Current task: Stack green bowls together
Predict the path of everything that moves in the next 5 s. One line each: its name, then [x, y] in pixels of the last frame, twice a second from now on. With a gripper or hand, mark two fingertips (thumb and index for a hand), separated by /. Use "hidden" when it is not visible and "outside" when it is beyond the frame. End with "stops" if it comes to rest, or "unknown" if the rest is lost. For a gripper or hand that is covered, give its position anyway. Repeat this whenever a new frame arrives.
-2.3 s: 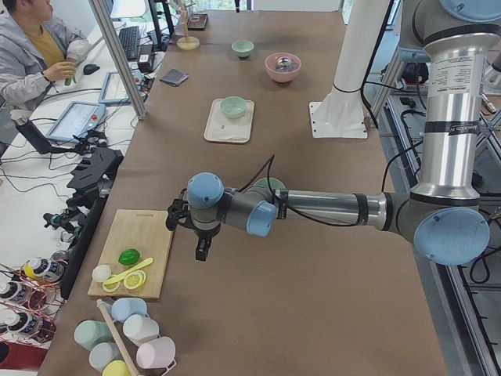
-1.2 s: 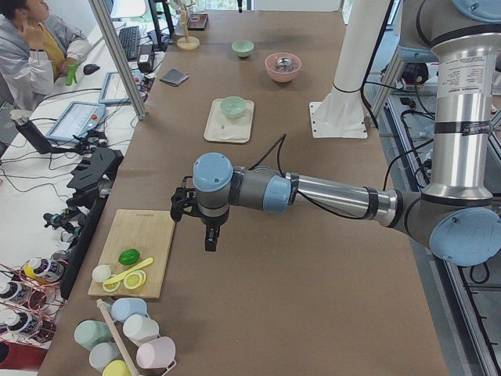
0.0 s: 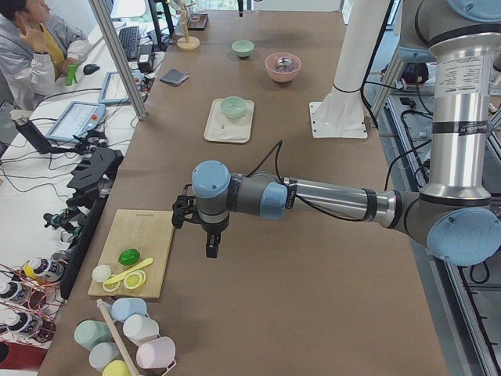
light green bowl: [243, 49] [243, 49] [243, 49] [243, 49] [243, 49] [238, 49] [226, 49] [218, 53] [216, 64] [218, 75] [221, 84]
left gripper: [211, 258]/[212, 255] [211, 255]/[212, 252] [211, 252]/[211, 249] [211, 251]/[212, 248] [211, 251]/[212, 248] [215, 244]/[216, 241] [226, 227]/[227, 223] [238, 216]/[239, 211] [254, 214]/[256, 207] [259, 208]/[261, 200] [257, 198]/[259, 191]
right gripper: [240, 17]/[241, 16] [240, 27]/[240, 25] [240, 36]/[240, 33] [240, 41]/[240, 38] [240, 44]/[240, 41] [236, 45]/[236, 42] [227, 45]/[227, 43] [221, 49]/[221, 47] [220, 60]/[220, 58] [222, 70]/[222, 68] [226, 80]/[226, 78]
hand on the left: [22, 18]/[38, 25] [22, 18]/[38, 25] [21, 18]/[38, 25] [39, 34]/[52, 40] [64, 57]/[72, 61] [80, 71]/[85, 75] [81, 73]/[87, 77] stops

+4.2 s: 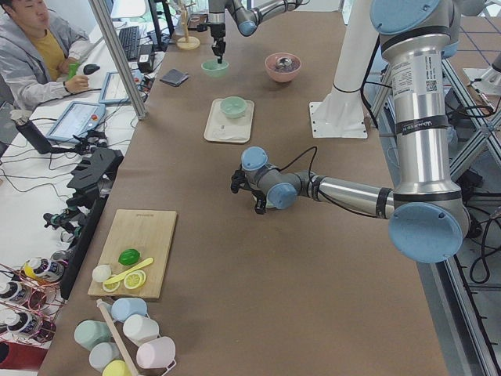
light green bowl: [215, 68] [219, 78] [222, 88] [226, 96] [230, 100] [231, 102] [232, 103] [233, 103] [233, 103] hidden hidden
light green bowl: [269, 193] hidden hidden hidden [258, 146] hidden hidden hidden [233, 99] hidden hidden
left gripper: [260, 214]/[261, 205] [258, 204]/[260, 197] [257, 195]/[258, 188] [254, 179]/[255, 175] [246, 156]/[247, 152] [232, 133]/[234, 130] [219, 110]/[221, 107] [223, 107]/[225, 104] [228, 106]/[230, 101] [224, 114]/[225, 109] [219, 123]/[220, 117]
right gripper: [220, 64]/[220, 62] [224, 74]/[224, 72] [228, 84]/[228, 81] [232, 91]/[232, 88] [233, 90]/[235, 87] [229, 75]/[233, 71] [226, 60]/[232, 56] [227, 54]/[232, 49] [228, 49]/[232, 44] [228, 44]/[232, 39] [228, 39]/[231, 34]

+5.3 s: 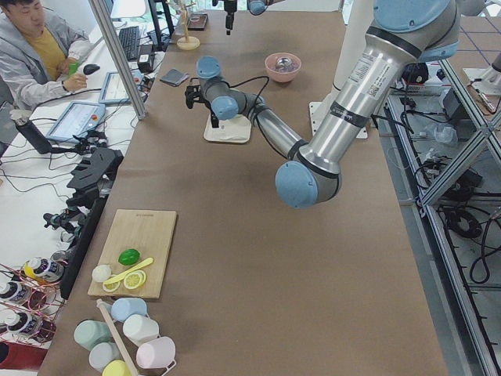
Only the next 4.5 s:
left gripper: [215, 128]/[216, 123] [202, 179]/[206, 176] [188, 230]/[196, 228] [187, 263]/[196, 261] [191, 288]/[200, 285] [191, 284]/[201, 281] [192, 279]/[201, 276] [192, 277]/[202, 274] stops
right gripper: [228, 35]/[231, 31] [233, 27]/[235, 23] [238, 19]/[239, 16] [240, 15]/[241, 13] stops
hand on the left: [81, 73]/[87, 77] [82, 74]/[88, 77] [83, 75]/[89, 78] [81, 73]/[87, 76] [78, 71]/[85, 74] [55, 48]/[63, 45] [30, 25]/[40, 16] [22, 18]/[32, 6] stops

